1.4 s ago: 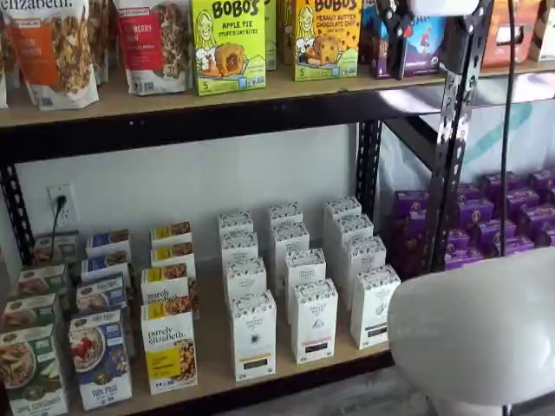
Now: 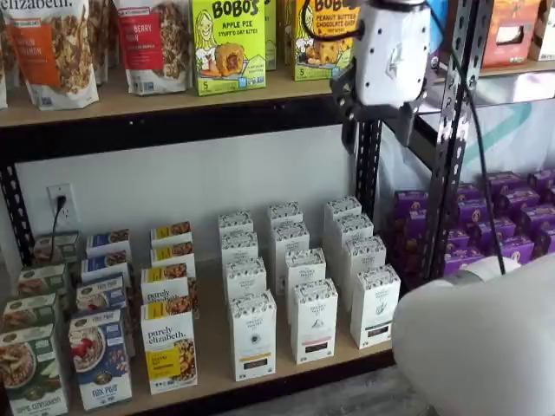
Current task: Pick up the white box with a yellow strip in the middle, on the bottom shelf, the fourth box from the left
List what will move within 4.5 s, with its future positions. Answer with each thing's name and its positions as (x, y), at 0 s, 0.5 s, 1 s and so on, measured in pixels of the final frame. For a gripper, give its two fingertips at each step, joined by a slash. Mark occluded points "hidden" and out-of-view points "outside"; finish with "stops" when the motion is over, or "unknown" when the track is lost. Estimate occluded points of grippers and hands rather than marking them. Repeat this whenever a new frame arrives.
gripper: (351, 144)/(399, 138) (321, 170)/(368, 164) (300, 202)/(345, 193) (284, 226)/(328, 218) (279, 257)/(320, 248) (267, 276)/(306, 268) (265, 303)/(302, 296) (261, 320)/(298, 313) (254, 322)/(290, 314) (245, 313)/(279, 307)

